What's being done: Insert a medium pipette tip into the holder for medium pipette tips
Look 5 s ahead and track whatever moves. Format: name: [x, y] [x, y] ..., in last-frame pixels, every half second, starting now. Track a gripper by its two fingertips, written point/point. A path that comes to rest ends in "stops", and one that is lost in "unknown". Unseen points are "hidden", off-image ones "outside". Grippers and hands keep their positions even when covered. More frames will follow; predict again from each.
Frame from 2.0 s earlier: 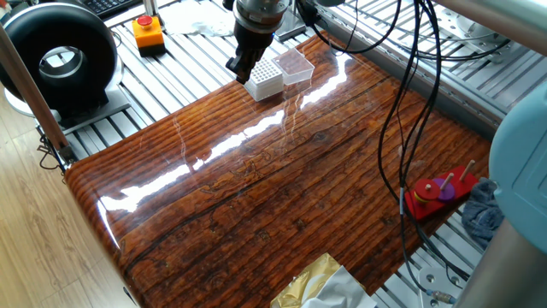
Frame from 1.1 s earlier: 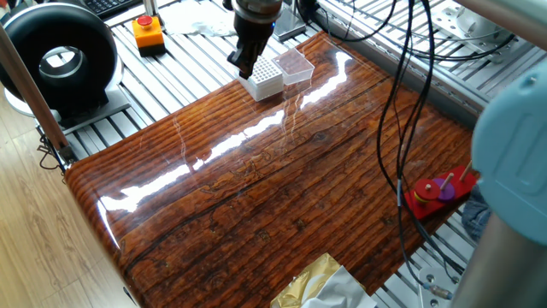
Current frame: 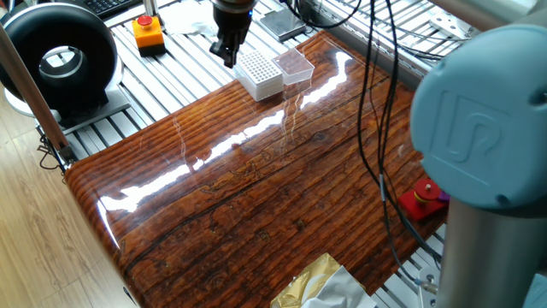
translucent blue pipette tip: [228, 70] [228, 70] [228, 70] [228, 70] [228, 70] [228, 70] [229, 70] [229, 68] [233, 56] [234, 52] [234, 49]
gripper: [231, 66]/[231, 65] [227, 66]/[227, 65] [228, 67]/[229, 67] [231, 63]/[231, 63] [225, 64]/[225, 63] [223, 64]/[224, 64] [222, 64]/[223, 63] [225, 60]/[225, 60] [229, 49]/[229, 49] [229, 44]/[229, 44] [230, 41]/[230, 41]

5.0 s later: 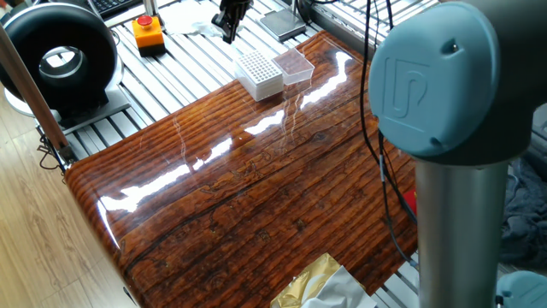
translucent blue pipette tip: [234, 49] [235, 49] [238, 51] [242, 53] [247, 55] [246, 55] [249, 52] [250, 50] [249, 50] [246, 49] [237, 43]
gripper: [230, 42]/[230, 41] [231, 41]/[231, 41] [233, 44]/[234, 43] [239, 47]/[239, 47] [244, 48]/[244, 48] [243, 47]/[243, 47] [244, 46]/[244, 45] [248, 42]/[249, 42] [247, 42]/[247, 42] [244, 43]/[244, 42] [235, 36]/[235, 36]

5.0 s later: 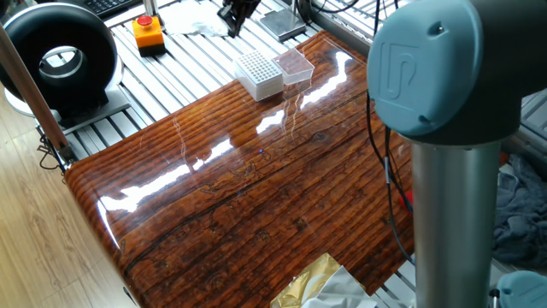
translucent blue pipette tip: [237, 43] [226, 28] [222, 20] [230, 25] [237, 29] [243, 33] [246, 38] [249, 42] [250, 42] [248, 37] [244, 33]
gripper: [234, 36]/[235, 35] [224, 22]/[225, 22] [221, 12]/[221, 12] [229, 18]/[230, 18] [236, 22]/[237, 22] [242, 26]/[242, 26] [246, 31]/[246, 30] [249, 36]/[249, 35] [251, 35]/[251, 35] [248, 29]/[248, 29] [244, 24]/[245, 24]

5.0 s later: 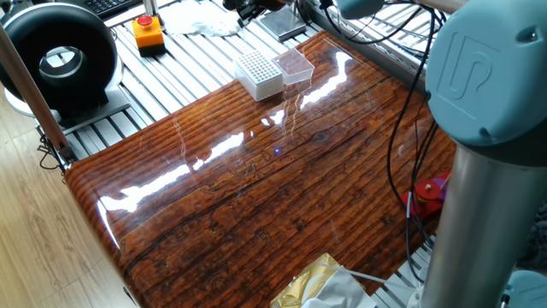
translucent blue pipette tip: [244, 33] [244, 32] [246, 33] [247, 35] [249, 36] [251, 38] [254, 39] [254, 39] [252, 37] [248, 33] [248, 31]
gripper: [244, 24]/[245, 24] [245, 23]/[245, 23] [247, 25]/[247, 25] [247, 27]/[248, 27] [249, 28]/[249, 28] [252, 30]/[252, 30] [254, 31]/[254, 31] [257, 34]/[258, 34] [253, 28]/[253, 28] [248, 21]/[248, 21] [245, 15]/[245, 15]

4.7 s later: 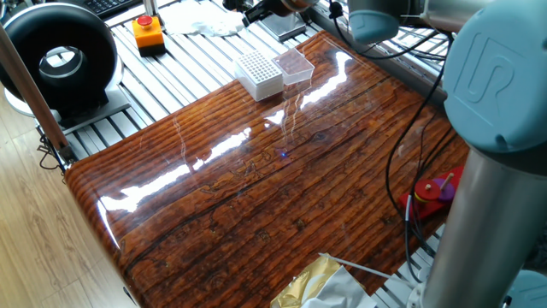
translucent blue pipette tip: [248, 32] [247, 30] [247, 29] [251, 37] [253, 41] [255, 47] [258, 50] [260, 51] stops
gripper: [247, 18]/[247, 18] [245, 13]/[246, 13] [246, 15]/[246, 15] [249, 22]/[250, 22] [251, 28]/[251, 28] [253, 33]/[253, 32] [256, 35]/[256, 35] [258, 37]/[258, 37] stops

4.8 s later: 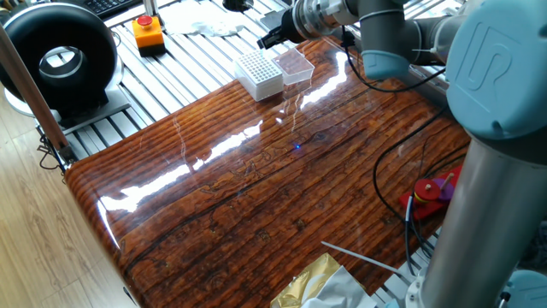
gripper: [261, 39]/[262, 39] [261, 40]/[262, 40] [260, 42]/[260, 42] [259, 44]/[259, 44] [259, 47]/[259, 46] [254, 52]/[266, 45] [252, 53]/[266, 44] [257, 41]/[267, 33] [259, 34]/[266, 29] [290, 52]/[290, 52] [305, 65]/[305, 65]

